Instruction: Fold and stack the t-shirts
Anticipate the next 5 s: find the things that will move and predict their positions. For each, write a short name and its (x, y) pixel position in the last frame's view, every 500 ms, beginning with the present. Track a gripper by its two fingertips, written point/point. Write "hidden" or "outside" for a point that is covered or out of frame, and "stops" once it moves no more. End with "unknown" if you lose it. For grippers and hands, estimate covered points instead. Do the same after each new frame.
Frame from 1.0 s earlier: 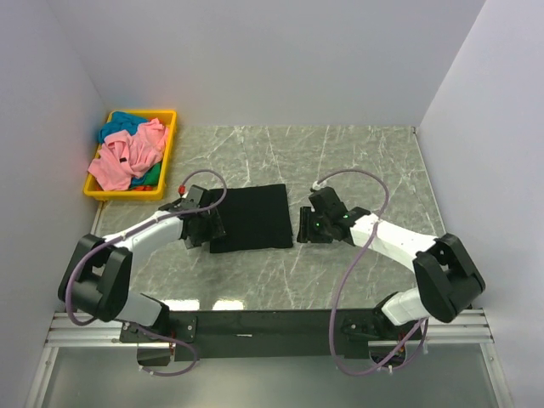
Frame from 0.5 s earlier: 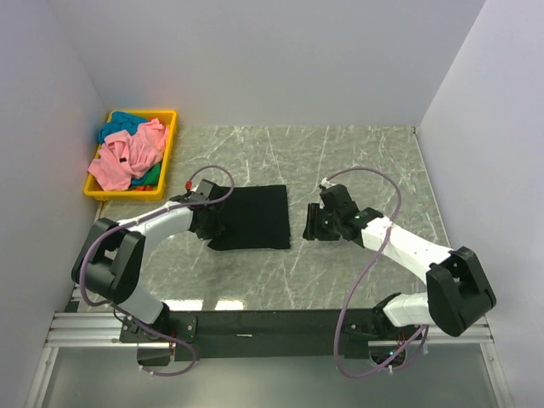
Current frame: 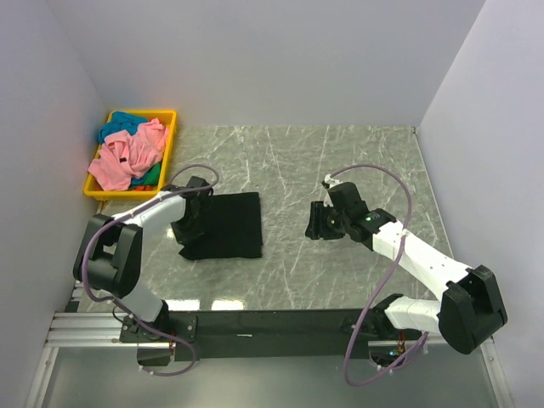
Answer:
folded black t-shirt: (222, 226) (202, 235) (202, 235) (202, 235) (193, 235) (166, 239) (151, 241) (147, 242) stops
robot's left gripper: (187, 245)/(187, 245) (157, 251)/(166, 249) (183, 227)/(208, 223) (234, 228)/(248, 229) (232, 235)/(235, 235) (202, 240)/(202, 240) (185, 235)/(186, 235) (181, 240)/(184, 240) (187, 240)/(197, 240) (201, 245)/(208, 243) (190, 243)/(197, 240)

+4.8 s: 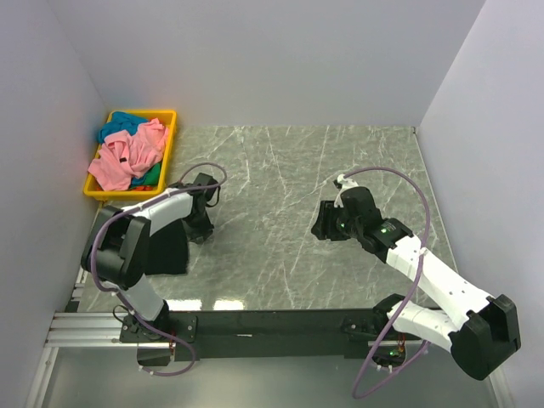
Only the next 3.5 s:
folded black t-shirt: (145, 242) (137, 242) (127, 243) (122, 241) stops
robot's left gripper: (197, 242)/(204, 239) (178, 245)/(186, 242) (167, 248)/(174, 244) (160, 247)/(168, 243) (159, 243)/(168, 238) (155, 231)/(171, 221) (109, 227)/(137, 205) (76, 254)/(103, 234)
robot's right gripper: (313, 230)/(325, 229) (313, 230)/(325, 229) (312, 230)/(325, 229) (313, 230)/(325, 229) (316, 230)/(329, 230) (332, 228)/(346, 229) (364, 218)/(383, 222) (374, 220)/(399, 225)

